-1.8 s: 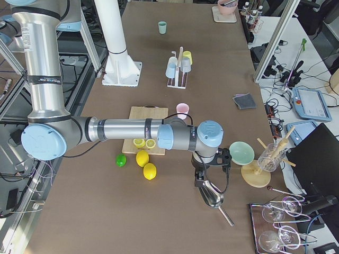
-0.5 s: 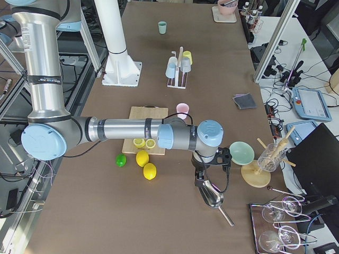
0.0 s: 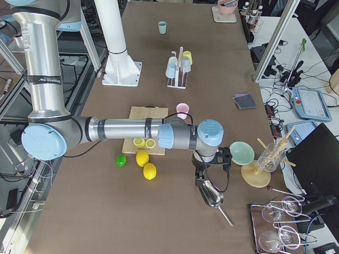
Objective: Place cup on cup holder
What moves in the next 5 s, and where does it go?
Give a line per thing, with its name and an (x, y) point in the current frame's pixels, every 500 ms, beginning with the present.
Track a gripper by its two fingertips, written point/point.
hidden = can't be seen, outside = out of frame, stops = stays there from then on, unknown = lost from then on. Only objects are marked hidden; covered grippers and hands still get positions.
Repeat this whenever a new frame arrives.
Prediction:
robot's left gripper: outside outside outside (181, 1)/(183, 5) (176, 7)/(178, 11) (173, 13)/(176, 17) (172, 16)/(175, 20) (171, 20)/(174, 23) (168, 23)/(170, 27) (165, 25)/(168, 29) (163, 26)/(165, 30)
robot's right gripper: (198, 163)/(198, 182) (198, 163)/(198, 182) (199, 161)/(199, 180) (202, 158)/(203, 176) (209, 147)/(211, 164) (215, 129)/(216, 144) (211, 120)/(213, 135) (206, 107)/(207, 120) (200, 102)/(203, 114) (202, 96)/(205, 107) (199, 98)/(201, 108)

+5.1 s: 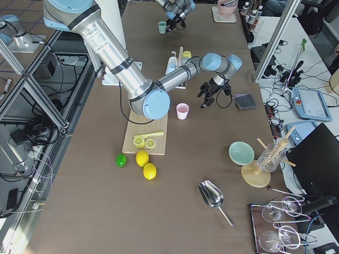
mint green cup: (162, 28) (162, 28) (162, 27) (164, 27) (165, 26) (168, 24) (178, 14) (185, 6) (188, 4) (191, 1) (193, 0)
robot's left gripper: (163, 27)/(165, 31) (161, 27)/(163, 31) (161, 28)/(162, 31) (161, 29)/(162, 31) (161, 29)/(163, 31) (166, 25)/(168, 27) (178, 15)/(180, 17) (188, 4)/(189, 5) outside/(195, 0) stops
robot's right gripper: (198, 98)/(201, 108) (194, 100)/(198, 110) (188, 99)/(193, 108) (185, 101)/(193, 109) (184, 104)/(192, 113) (182, 106)/(190, 115) (179, 107)/(187, 116) (178, 109)/(186, 118) (178, 109)/(185, 118) (178, 110)/(184, 117) (180, 107)/(186, 114)

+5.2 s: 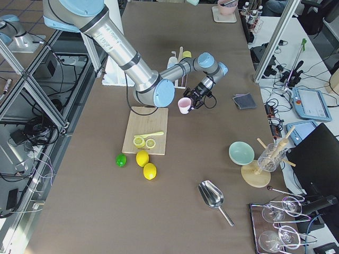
pink cup: (184, 105) (191, 107) (198, 108) (203, 110) hidden hidden hidden (201, 58) (197, 57) (193, 57) (189, 56)
mint green cup: (193, 0) (195, 0) (197, 0) (199, 2) (199, 8) (188, 19) (175, 23) (173, 27) (172, 32) (173, 38) (169, 42)
robot's left gripper: (195, 0)/outside outside outside (203, 0)/(198, 0) (204, 8)/(198, 9) (193, 17)/(186, 18) (179, 20)/(170, 19) (176, 22)/(167, 22) (178, 29)/(169, 29) (177, 34)/(168, 35) (173, 38)/(163, 38)
robot's right gripper: (181, 104)/(187, 111) (187, 100)/(193, 107) (197, 107)/(203, 115) (202, 105)/(209, 113) (204, 99)/(211, 106) (203, 86)/(212, 92) (198, 69)/(207, 74) (198, 56)/(207, 61) (194, 53)/(203, 57) (190, 54)/(198, 58) (186, 53)/(194, 57)

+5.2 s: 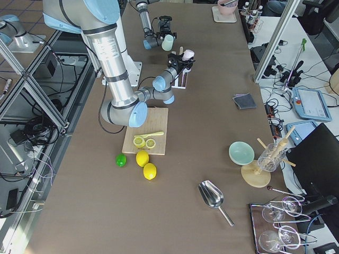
pink cup: (188, 56) (186, 60) (186, 65) (186, 71) stops
mint green cup: (168, 43) (170, 44) (172, 45) (175, 45) (174, 46) (174, 48) (173, 52) (173, 56) stops
robot's left gripper: (172, 39)/(163, 39) (176, 40)/(167, 40) (179, 41)/(170, 42) (179, 42)/(170, 43) (179, 42)/(170, 43) (179, 43)/(170, 44) (179, 43)/(169, 44) (179, 42)/(167, 43) (181, 39)/(169, 40) (189, 39)/(177, 42) (200, 39)/(189, 43)
robot's right gripper: (185, 54)/(193, 57) (183, 56)/(191, 60) (182, 57)/(192, 61) (184, 57)/(195, 62) (187, 72)/(199, 76) (188, 97)/(199, 106) (191, 122)/(197, 135) (195, 145)/(196, 160) (189, 161)/(187, 178) (186, 165)/(183, 183) (185, 164)/(182, 182)

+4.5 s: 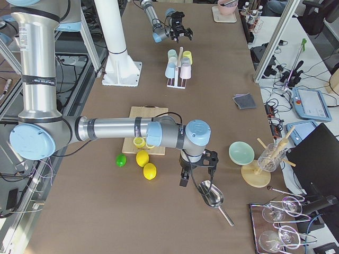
robot's left gripper: (190, 39)/(178, 41) (200, 39)/(189, 43) (207, 43)/(198, 49) (210, 40)/(203, 48) (206, 34)/(202, 40) (207, 17)/(204, 23) (197, 4)/(195, 9) outside outside stops

